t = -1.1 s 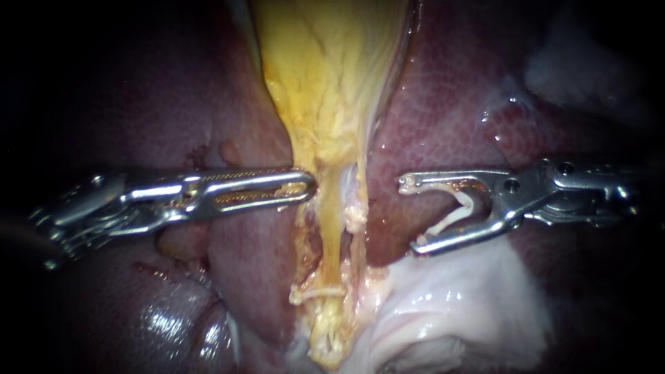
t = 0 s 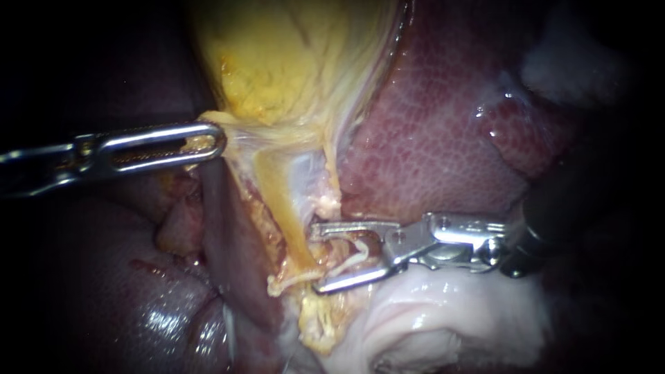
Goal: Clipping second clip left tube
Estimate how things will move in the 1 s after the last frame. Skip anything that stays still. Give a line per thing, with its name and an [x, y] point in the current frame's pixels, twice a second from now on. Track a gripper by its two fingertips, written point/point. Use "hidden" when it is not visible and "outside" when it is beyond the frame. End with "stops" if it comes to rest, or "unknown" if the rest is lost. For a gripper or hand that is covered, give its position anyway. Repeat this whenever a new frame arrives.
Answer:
white surgical clip: [344, 255] [316, 265] [297, 290]
right gripper: [312, 230]/[316, 289] [290, 240]/[289, 298] [257, 271]/[277, 325]

